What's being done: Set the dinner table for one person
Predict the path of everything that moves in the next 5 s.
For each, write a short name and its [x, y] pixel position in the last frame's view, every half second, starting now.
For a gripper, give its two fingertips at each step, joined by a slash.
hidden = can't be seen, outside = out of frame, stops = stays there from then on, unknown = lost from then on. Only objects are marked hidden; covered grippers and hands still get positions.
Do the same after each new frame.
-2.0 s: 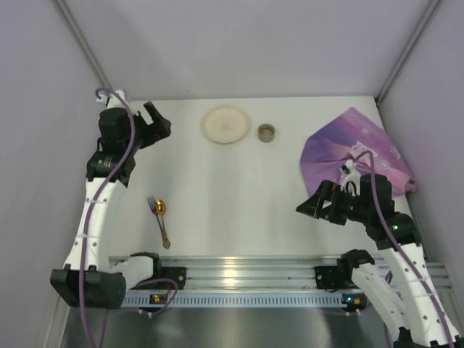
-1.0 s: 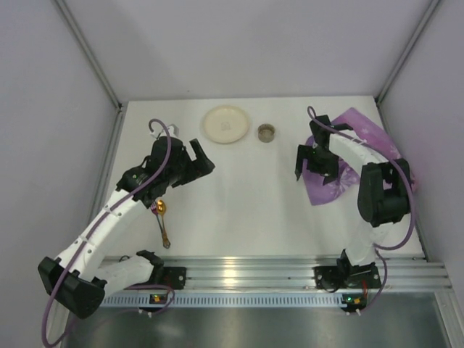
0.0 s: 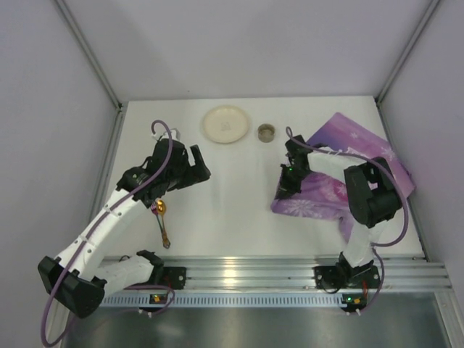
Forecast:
purple Elsa placemat: [344, 175] [289, 202] [267, 213] [267, 213] [266, 213] [266, 211] [263, 200] [258, 195] [259, 193] [261, 192] [262, 191]
robot's left gripper: [185, 180]/[209, 173] [191, 180]/[215, 173] [209, 227]/[233, 222] [209, 234]/[232, 229] [203, 226]/[224, 219] [204, 203]/[225, 198] [205, 186]/[225, 182] [197, 187]/[218, 181] [187, 186]/[208, 183] [187, 157]/[210, 151] [187, 133]/[204, 123]
robot's right gripper: [275, 199]/[276, 199] [217, 147]/[230, 162] [290, 173]/[297, 177] [302, 193]/[303, 193] [302, 205]/[302, 206] [304, 220]/[304, 220] [305, 210]/[306, 210] [305, 194]/[305, 194] [309, 186]/[309, 186] [303, 164]/[319, 173] [311, 179]/[329, 189]

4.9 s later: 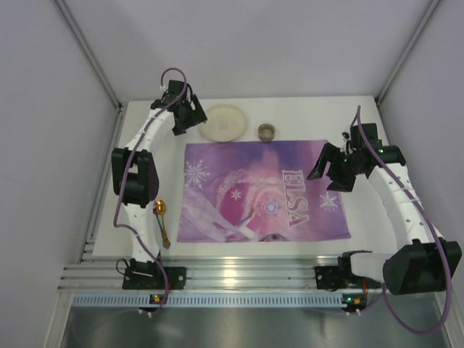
cream plate: [223, 123] [223, 123] [229, 113] [241, 119] [255, 167] [262, 191] stops
small brownish cup: [266, 133] [266, 133] [266, 133] [266, 133] [266, 133] [266, 133] [266, 133] [266, 133] [267, 129] [283, 135] [304, 161]
robot's left gripper: [187, 132]/[205, 122] [198, 134]/[211, 125] [209, 127]/[209, 127] [223, 120]/[223, 120] [242, 186]/[242, 186] [227, 190]/[246, 189] [222, 177]/[242, 176] [212, 180]/[232, 178] [211, 183]/[230, 180] [207, 184]/[226, 181] [194, 180]/[214, 175]
robot's right gripper: [309, 178]/[327, 187] [313, 183]/[332, 194] [314, 185]/[333, 196] [311, 186]/[335, 198] [307, 186]/[331, 196] [298, 164]/[319, 175] [264, 115]/[280, 127] [266, 125]/[279, 135] [271, 135]/[272, 136] [283, 140]/[285, 140] [315, 165]/[317, 166]

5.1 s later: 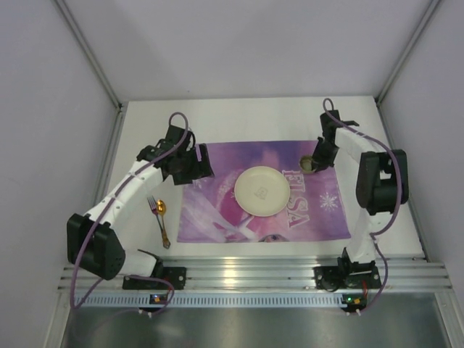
gold spoon: [163, 223] [163, 223] [163, 223] [165, 221] [167, 219] [167, 209] [181, 175] [278, 181] [308, 198] [310, 198] [314, 199]
robot's left gripper: [192, 181]/[213, 175] [164, 201]/[184, 189] [157, 218]/[171, 208] [157, 216]/[166, 211] [161, 213]/[164, 211] [162, 204]/[162, 204] [172, 167]/[172, 167] [274, 170]/[274, 170] [307, 190]/[307, 190] [303, 187]/[309, 187] [287, 177]/[299, 177]
robot's right gripper: [314, 170]/[315, 170] [302, 166]/[322, 174] [309, 163]/[331, 173] [314, 178]/[335, 187] [316, 178]/[337, 187] [317, 178]/[337, 188] [317, 178]/[341, 190] [323, 178]/[348, 191] [330, 185]/[357, 197] [328, 189]/[356, 200] [327, 188]/[354, 200]

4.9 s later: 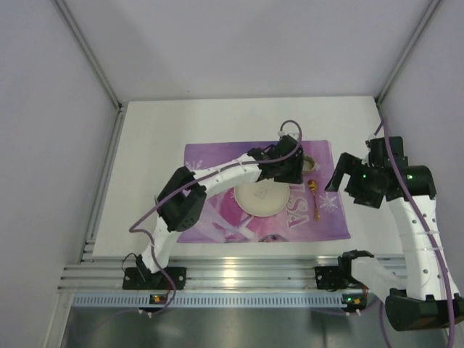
iridescent purple fork: [161, 222] [161, 222] [161, 222] [160, 223] [157, 200] [157, 177] [157, 173] [157, 173] [159, 172] [160, 172] [188, 168]
robot's left gripper: [289, 179]/[301, 180] [164, 199]/[174, 194] [156, 212]/[164, 210] [157, 212]/[161, 211] [156, 193]/[159, 193] [161, 158]/[166, 156] [147, 163]/[164, 160] [151, 171]/[166, 168] [159, 169]/[162, 168] [160, 168]/[160, 168] [185, 161]/[186, 161]
robot's right gripper: [327, 188]/[355, 200] [319, 191]/[345, 203] [317, 190]/[342, 202] [318, 189]/[343, 202] [318, 187]/[343, 200] [318, 186]/[343, 199] [319, 186]/[344, 200] [322, 192]/[348, 205] [323, 192]/[349, 206] [323, 195]/[349, 208] [321, 197]/[347, 210]

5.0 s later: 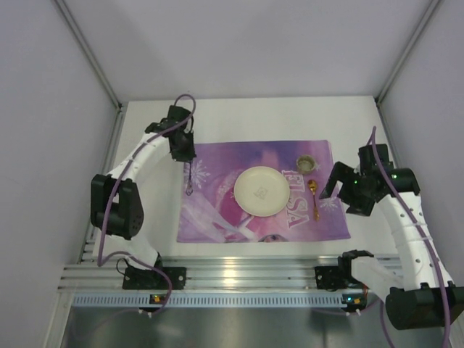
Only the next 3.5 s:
iridescent purple fork: [190, 167] [209, 196] stops
robot's left gripper: [190, 162]/[191, 162] [210, 191]/[210, 191] [193, 177]/[210, 176] [149, 183]/[173, 181] [151, 177]/[173, 175] [154, 172]/[176, 171] stops
robot's right gripper: [321, 197]/[347, 210] [322, 201]/[347, 213] [321, 204]/[347, 216] [324, 186]/[348, 195] [326, 182]/[350, 189] [323, 174]/[345, 182] [321, 183]/[343, 191] [315, 200]/[337, 208]

